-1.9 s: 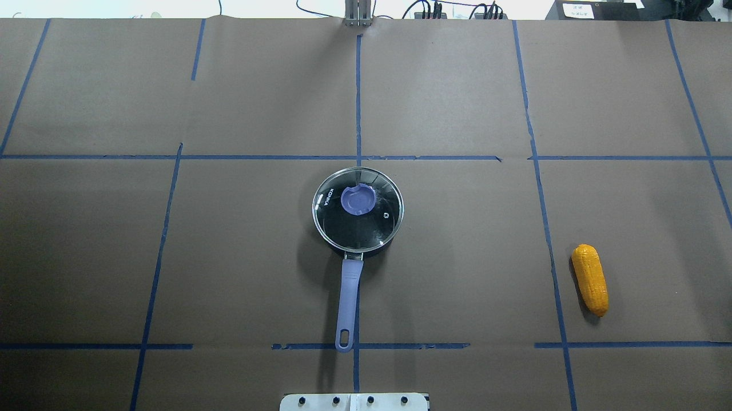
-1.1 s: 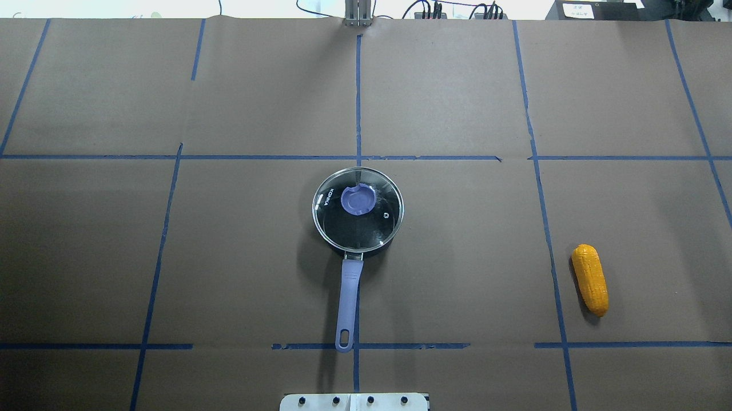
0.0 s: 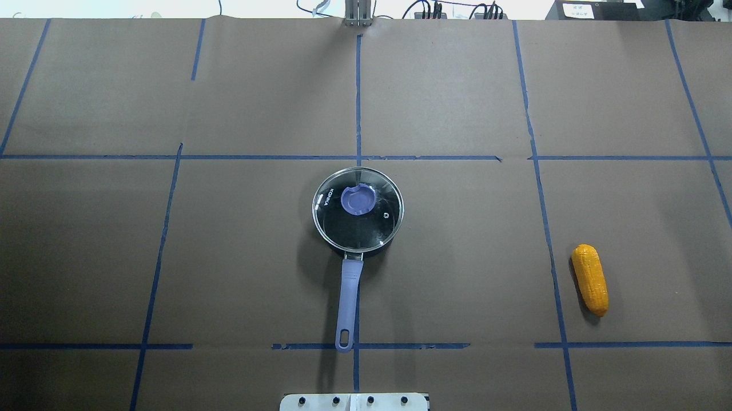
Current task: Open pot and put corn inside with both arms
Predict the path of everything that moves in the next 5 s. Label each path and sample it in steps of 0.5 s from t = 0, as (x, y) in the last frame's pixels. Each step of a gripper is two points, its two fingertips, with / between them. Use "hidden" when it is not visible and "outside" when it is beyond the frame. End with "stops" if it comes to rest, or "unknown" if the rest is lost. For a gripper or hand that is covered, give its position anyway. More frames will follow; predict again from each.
glass lid with blue knob: (358, 209) (358, 209) (358, 209) (358, 209) (358, 209) (358, 209) (353, 206) (343, 200) (291, 208) (225, 226) (210, 235)
robot's left gripper: outside outside (110, 180)/(162, 178) (283, 194)/(333, 184) (330, 190)/(377, 178) (336, 198)/(381, 186) (333, 204)/(374, 194) (339, 199)/(372, 191) (260, 198)/(295, 196) (201, 218)/(236, 219) (188, 229)/(221, 230)

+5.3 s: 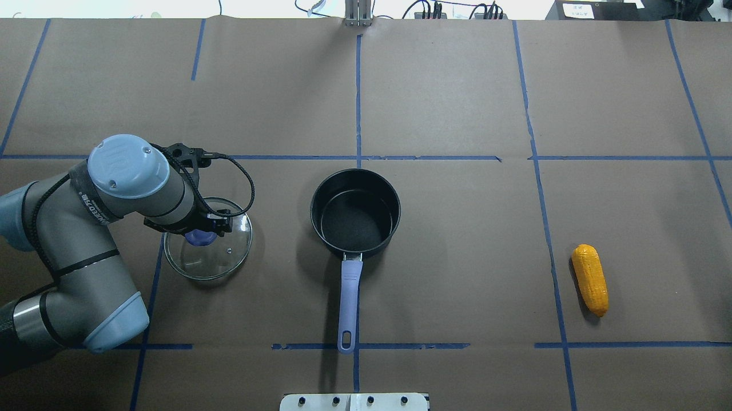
yellow corn cob: (590, 280) (590, 280) (590, 280) (590, 280) (590, 280) (554, 267) (511, 252) (469, 237) (406, 223) (360, 214) (360, 214)
robot's left gripper: (189, 231)/(220, 231) (184, 227)/(227, 228) (146, 218)/(194, 219) (81, 207)/(132, 213) (74, 205)/(125, 210) (66, 205)/(118, 211) outside/(42, 191) outside outside stops
robot's right gripper: outside outside (670, 217)/(710, 220) (596, 248)/(639, 251) (578, 267)/(621, 269) (568, 274)/(603, 274) (567, 273)/(584, 273) (475, 238)/(493, 240) (378, 206)/(397, 211) (352, 203)/(371, 208) (349, 201)/(370, 207)

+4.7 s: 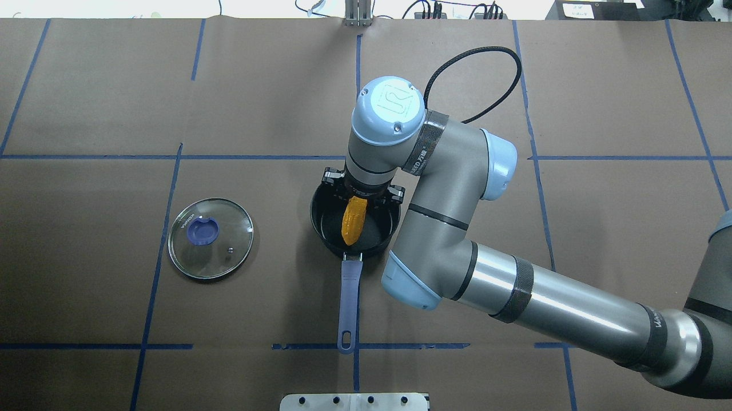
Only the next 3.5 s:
yellow corn cob: (356, 212) (363, 215) (369, 217) stops
robot's right gripper: (350, 202)/(368, 207) (350, 193)/(380, 201) (463, 171)/(509, 180) (672, 172)/(717, 171) outside outside stops

